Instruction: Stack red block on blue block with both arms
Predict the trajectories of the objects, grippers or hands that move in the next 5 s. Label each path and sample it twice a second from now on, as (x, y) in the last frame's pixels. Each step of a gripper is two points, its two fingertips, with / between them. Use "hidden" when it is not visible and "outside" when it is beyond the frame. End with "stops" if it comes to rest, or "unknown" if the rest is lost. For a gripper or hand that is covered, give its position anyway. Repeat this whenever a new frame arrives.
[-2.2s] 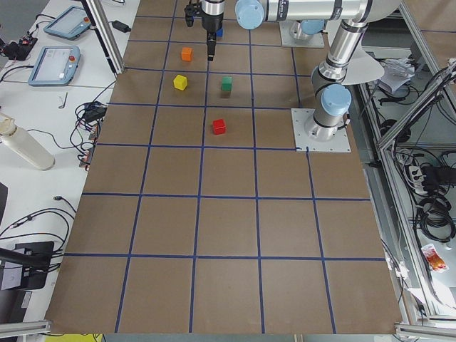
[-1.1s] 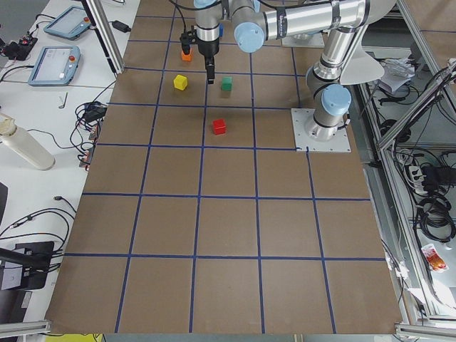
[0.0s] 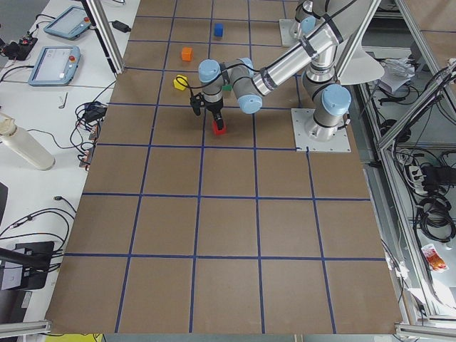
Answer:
red block: (219, 127) (218, 127) (217, 126) (207, 117) (209, 88) (212, 59) (215, 57) (218, 61) stops
robot's left gripper: (220, 130)/(215, 115) (221, 131)/(216, 118) (217, 131)/(214, 123) (200, 110)/(199, 102) (195, 74)/(196, 66) (209, 58)/(210, 51) (216, 64)/(217, 58) (216, 64)/(217, 55) (202, 66)/(201, 53) (193, 75)/(190, 61) (196, 78)/(194, 63)
robot's right gripper: outside outside outside outside outside outside outside outside outside (219, 21)/(222, 10) (221, 47)/(224, 37)

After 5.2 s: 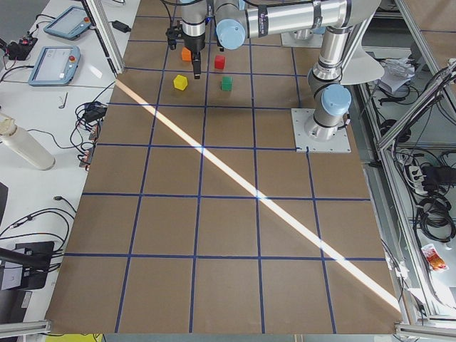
red block: (219, 62) (219, 62) (219, 62) (219, 62) (219, 62) (218, 50) (217, 31) (216, 20) stops
robot's right gripper: (221, 52)/(225, 42) (218, 60)/(222, 50) (217, 65)/(221, 55) (219, 67)/(222, 57) (217, 68)/(220, 60) (216, 63)/(217, 57) (215, 42)/(216, 36) (213, 24)/(214, 18) stops

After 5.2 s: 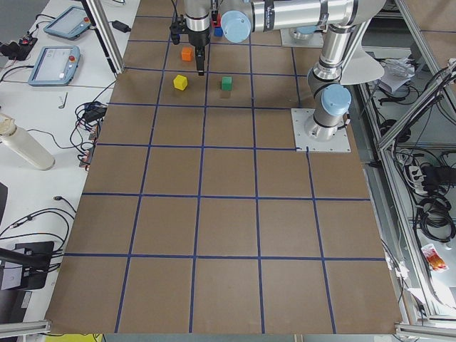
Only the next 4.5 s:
robot's left gripper: (202, 76)/(201, 60) (201, 75)/(201, 60) (201, 76)/(201, 60) (201, 76)/(201, 61) (201, 76)/(200, 61) (200, 75)/(200, 60) (201, 72)/(202, 57) (203, 66)/(203, 51) (203, 64)/(204, 49) (202, 61)/(203, 46)
robot's right gripper: (214, 25)/(215, 19) (215, 27)/(216, 21) (215, 27)/(216, 21) (216, 27)/(216, 21) (215, 26)/(216, 19) (208, 13)/(209, 3) outside outside outside outside

